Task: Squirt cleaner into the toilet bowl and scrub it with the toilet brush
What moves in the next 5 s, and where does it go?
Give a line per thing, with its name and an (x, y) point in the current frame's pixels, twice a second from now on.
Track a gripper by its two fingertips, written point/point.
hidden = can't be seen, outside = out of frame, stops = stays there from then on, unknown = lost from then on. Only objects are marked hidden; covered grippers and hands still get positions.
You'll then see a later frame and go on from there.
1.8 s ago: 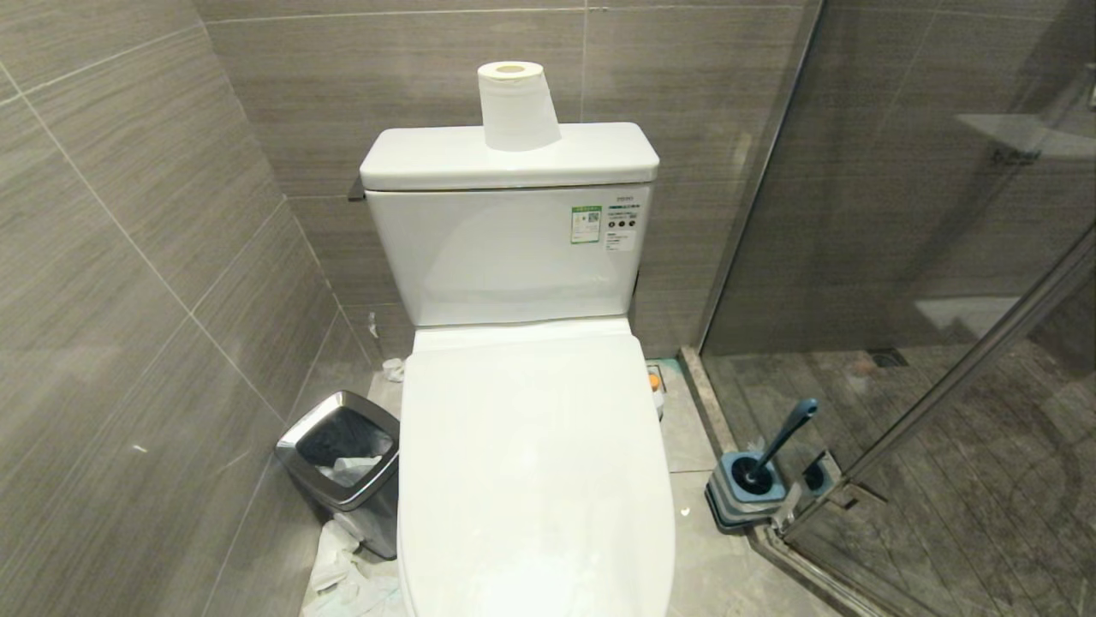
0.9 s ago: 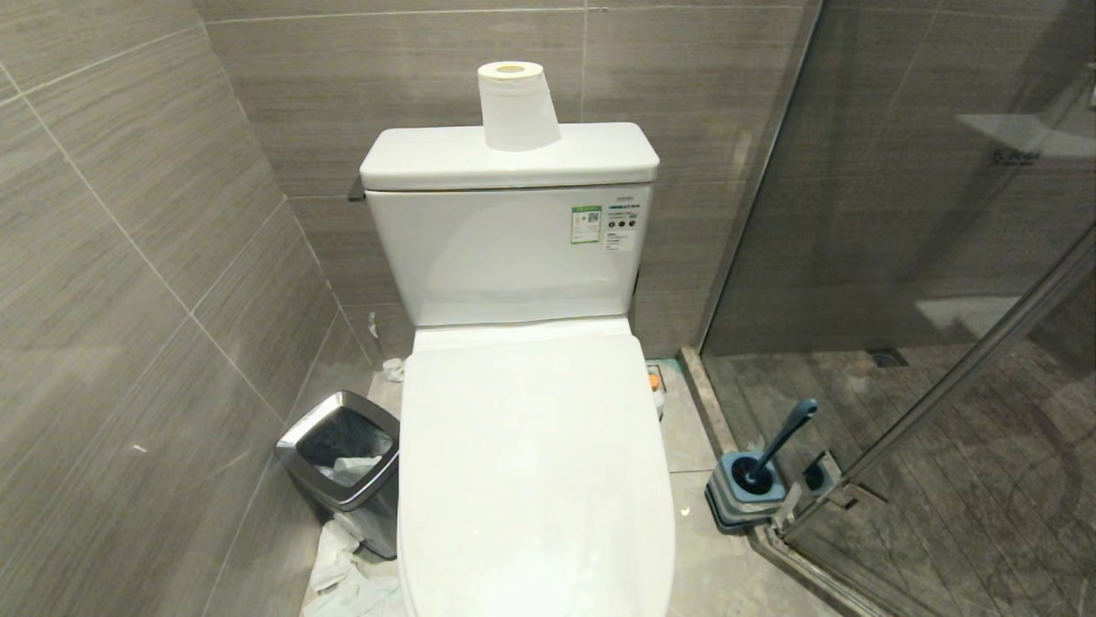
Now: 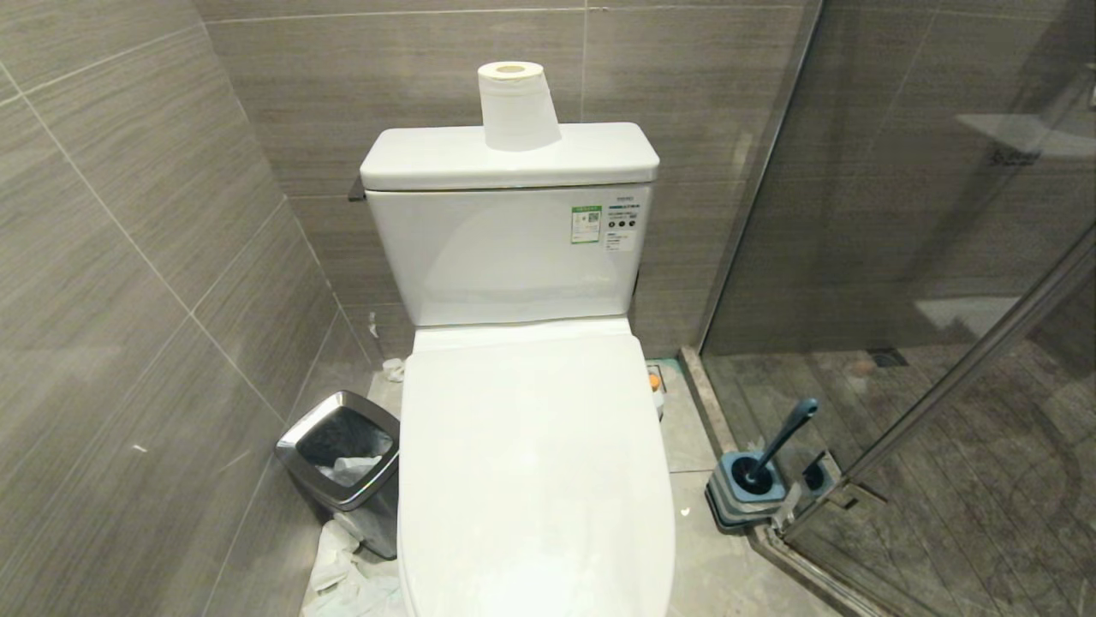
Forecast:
robot's left gripper: outside (6, 322)/(9, 322) (187, 206)/(189, 206) (289, 299)/(291, 298) (312, 358)/(313, 358) (330, 415)/(331, 415) (346, 465)/(350, 463) (351, 514)/(359, 503) (363, 537)/(377, 528) (385, 548)/(405, 544) (392, 552)/(415, 551)

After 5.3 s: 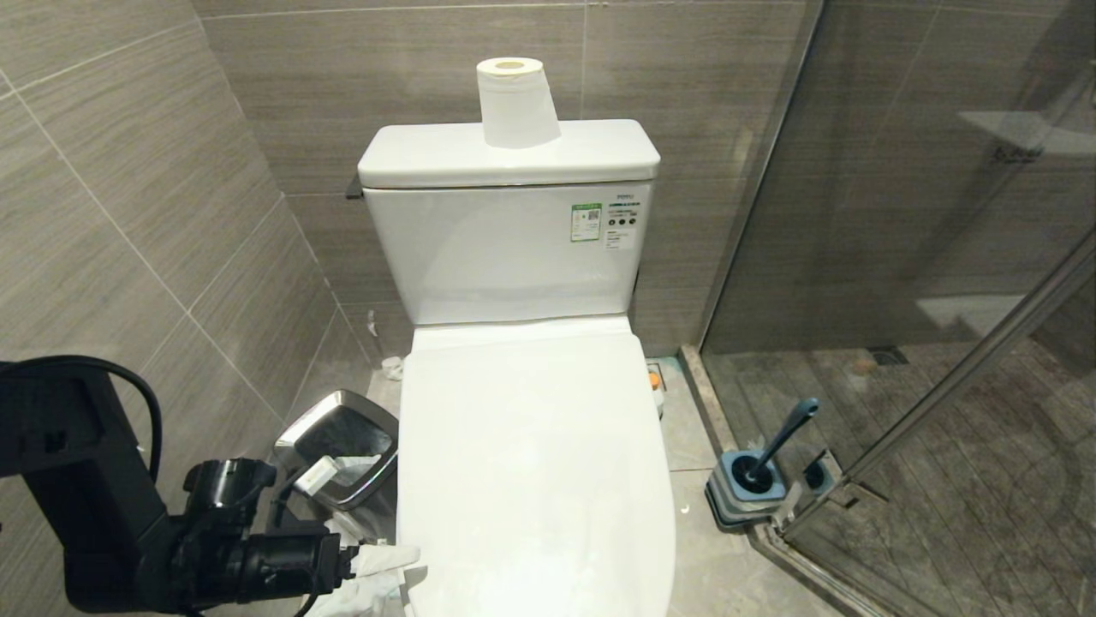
white toilet lid and seat: (534, 488) (534, 488) (534, 488) (536, 488) (538, 488) (540, 488) (541, 484) (539, 470) (532, 448) (530, 415) (527, 350)
robot's left gripper: (394, 555)/(418, 556) (402, 560)/(428, 565) (408, 567)/(434, 575) (417, 574)/(442, 583) (429, 567)/(445, 573) (429, 550)/(440, 551) (425, 518)/(432, 513) (429, 491)/(430, 493) (422, 483)/(421, 477) (420, 445)/(415, 439) (428, 371)/(415, 355)

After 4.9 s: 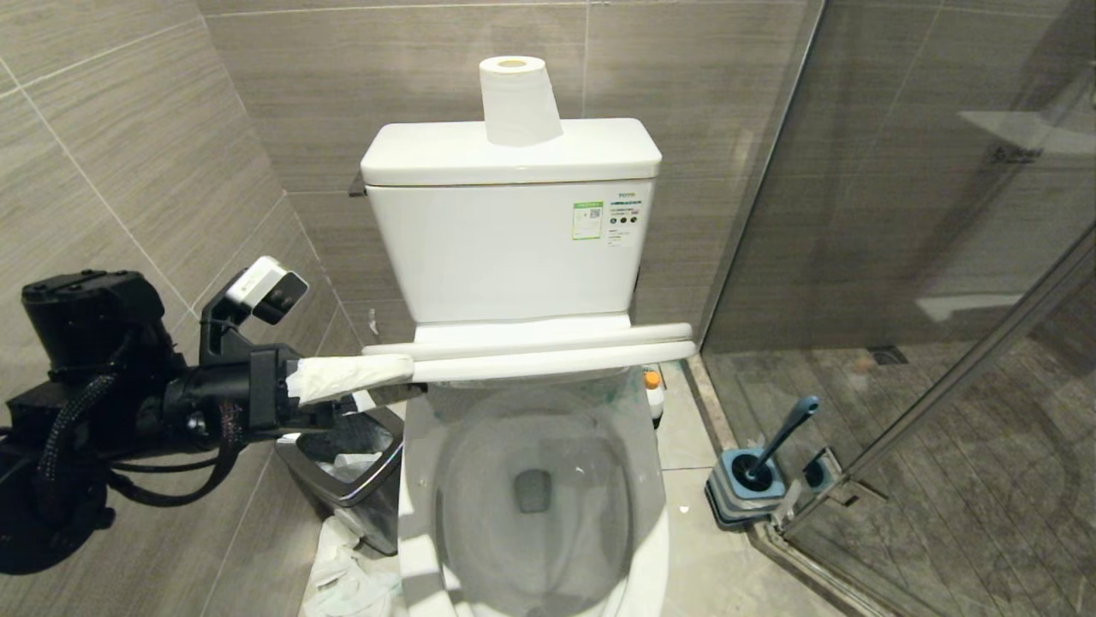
white toilet lid and seat: (528, 357) (524, 310) (519, 250) (514, 223) (510, 199) stops
robot's left gripper: (427, 379)/(415, 364) (427, 338)/(415, 323) (423, 263)/(428, 240) (409, 213)/(434, 189) (410, 211)/(445, 193) (416, 220)/(454, 208) (417, 227)/(455, 219) (407, 223)/(442, 204) (353, 195)/(383, 123) (209, 167)/(238, 159) outside

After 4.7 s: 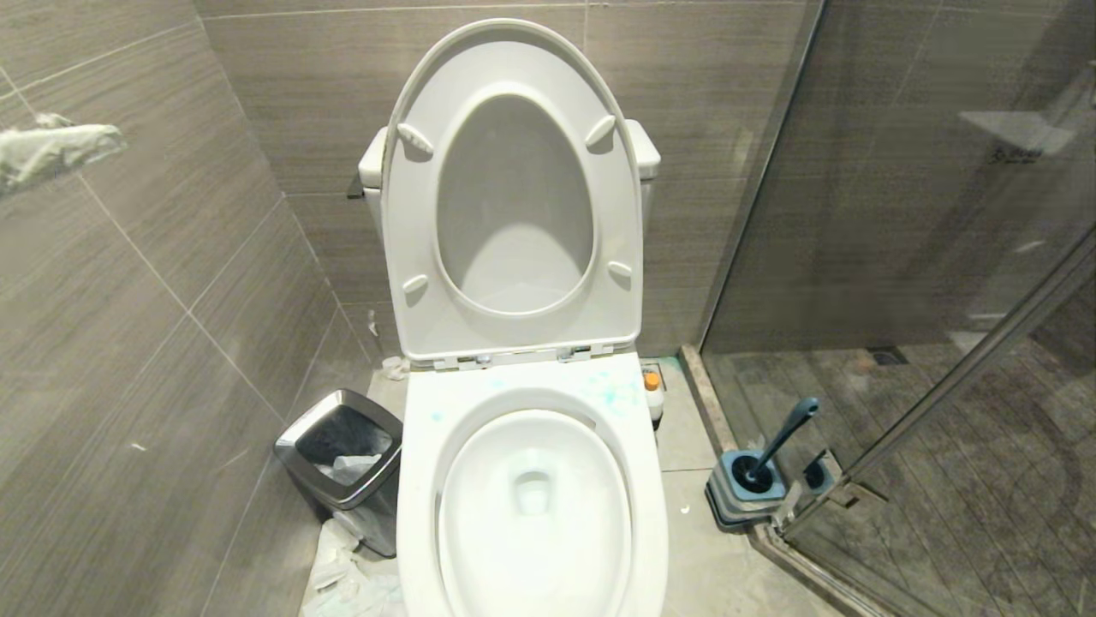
robot's left gripper: (116, 138)/(119, 138) outside outside outside outside outside stops
robot's right gripper: outside outside outside outside outside outside outside (1004, 472)/(1006, 472) (806, 376)/(808, 376) (776, 392)/(777, 392) (783, 400)/(784, 400)

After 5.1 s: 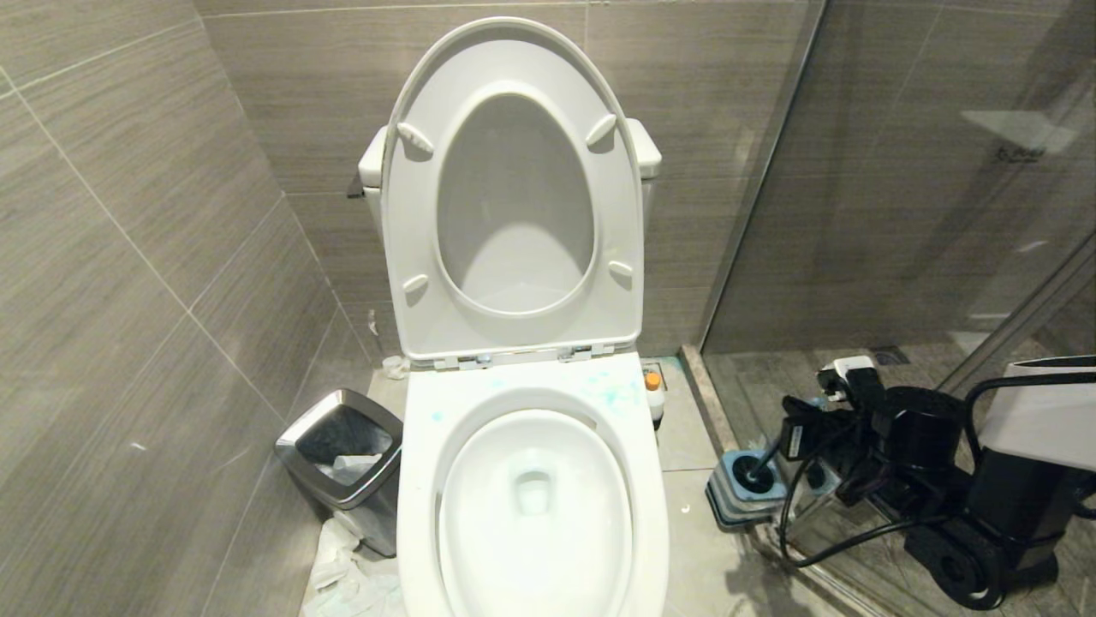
white toilet lid and seat: (512, 195) (512, 195) (512, 195) (512, 193) (507, 161) (499, 136) (491, 111) (481, 95) (470, 79) (457, 64) (450, 58)
robot's right gripper: (788, 401)/(789, 401) (811, 410)/(812, 410) (810, 414)/(812, 414) (809, 418)/(810, 418) (809, 418)/(810, 418) (810, 417)/(812, 417) (795, 428)/(796, 428) (777, 425)/(778, 424) (772, 414)/(774, 414) (755, 397)/(756, 397) (754, 399)/(755, 399)

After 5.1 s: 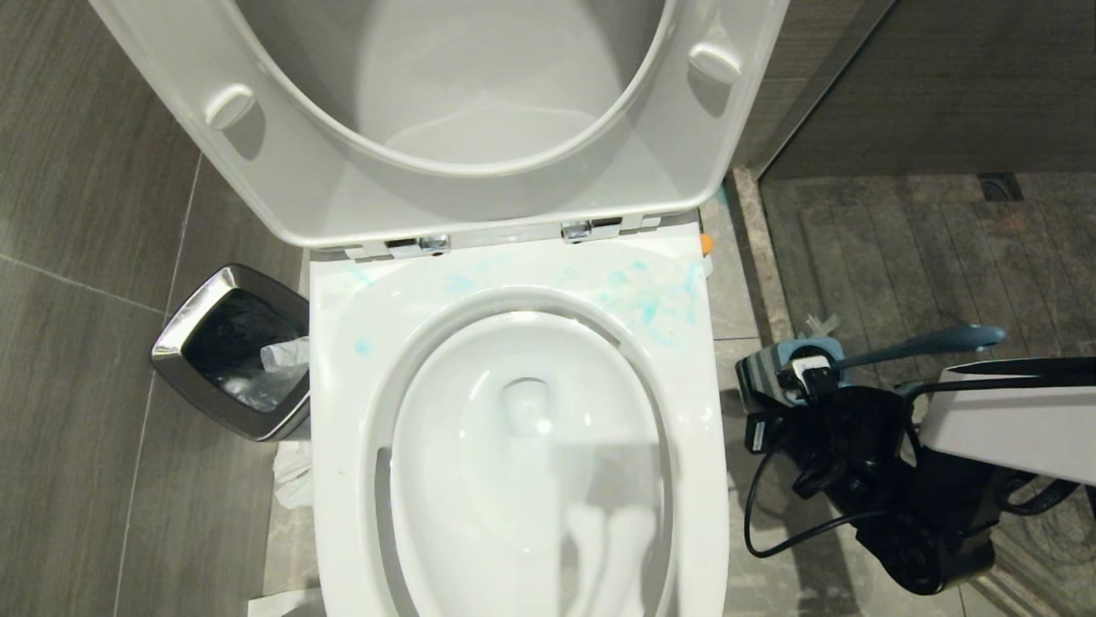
robot's right gripper: (754, 399)/(756, 399) (765, 394)/(766, 394) (772, 389)/(773, 389) (762, 392)/(769, 391) (730, 380)/(774, 370) (721, 396)/(778, 380) (717, 397)/(779, 381) (704, 361)/(766, 344) (683, 333)/(741, 313) (670, 308)/(728, 285) (664, 292)/(723, 269)

